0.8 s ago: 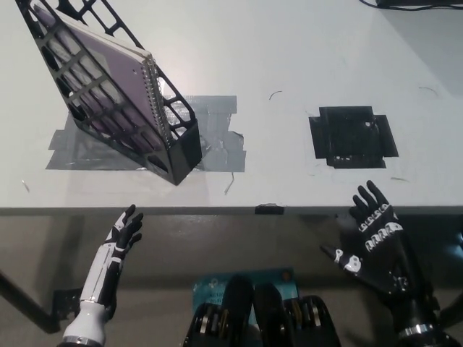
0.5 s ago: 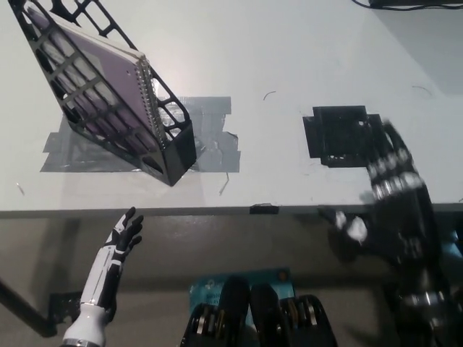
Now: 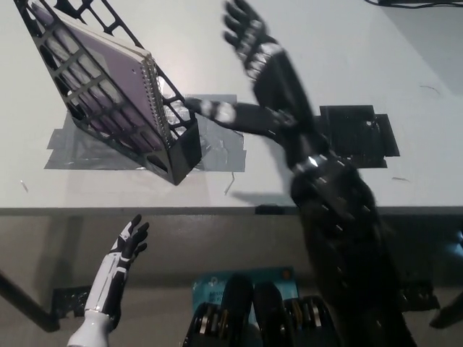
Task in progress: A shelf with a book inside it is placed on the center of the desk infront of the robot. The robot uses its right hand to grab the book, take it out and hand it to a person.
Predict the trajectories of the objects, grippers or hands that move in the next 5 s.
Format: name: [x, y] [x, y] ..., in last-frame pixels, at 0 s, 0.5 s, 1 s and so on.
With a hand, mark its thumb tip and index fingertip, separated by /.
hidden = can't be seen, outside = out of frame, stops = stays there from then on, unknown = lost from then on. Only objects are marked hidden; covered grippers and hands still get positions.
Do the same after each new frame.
left robot hand: [130, 223]/[140, 215] [140, 224]/[150, 215] [143, 223]/[152, 215] [145, 219]/[154, 211] [144, 218]/[154, 211] [146, 215]/[155, 207] [148, 212]/[158, 204] [151, 210]/[160, 203] [152, 208]/[162, 200] [153, 205]/[164, 196] [151, 207]/[166, 193]
right robot hand: [185, 103]/[235, 0] [121, 97]/[154, 6] [110, 109]/[143, 25] [104, 107]/[140, 21] [98, 71]/[141, 4] [88, 84]/[129, 0] [87, 110]/[125, 22] [91, 126]/[127, 45] [87, 118]/[122, 38] [86, 113]/[120, 35] [95, 118]/[127, 49]

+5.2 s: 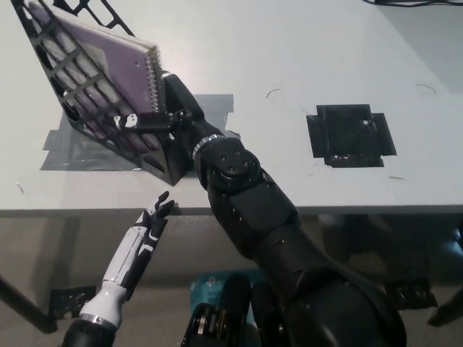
purple spiral notebook: [112, 88] [120, 81] [134, 58] [162, 24] [226, 0] [287, 24] [305, 74] [313, 0] hidden hidden hidden
left robot hand: [150, 208]/[168, 192] [149, 207]/[169, 189] [150, 205]/[170, 187] [151, 202]/[172, 184] [152, 209]/[168, 197] [147, 230]/[156, 223] [131, 254]/[140, 246] [130, 249]/[139, 241] [130, 248]/[139, 240] [130, 245]/[140, 238] [130, 243]/[139, 235]
right robot hand: [101, 121]/[132, 58] [106, 100]/[146, 57] [125, 71]/[166, 42] [165, 29]/[203, 17] [252, 0]/[278, 0] [318, 23]/[332, 17] [318, 73]/[323, 54] [318, 49]/[314, 53] [348, 67]/[370, 44] [366, 187]/[398, 152] [340, 295]/[376, 242]

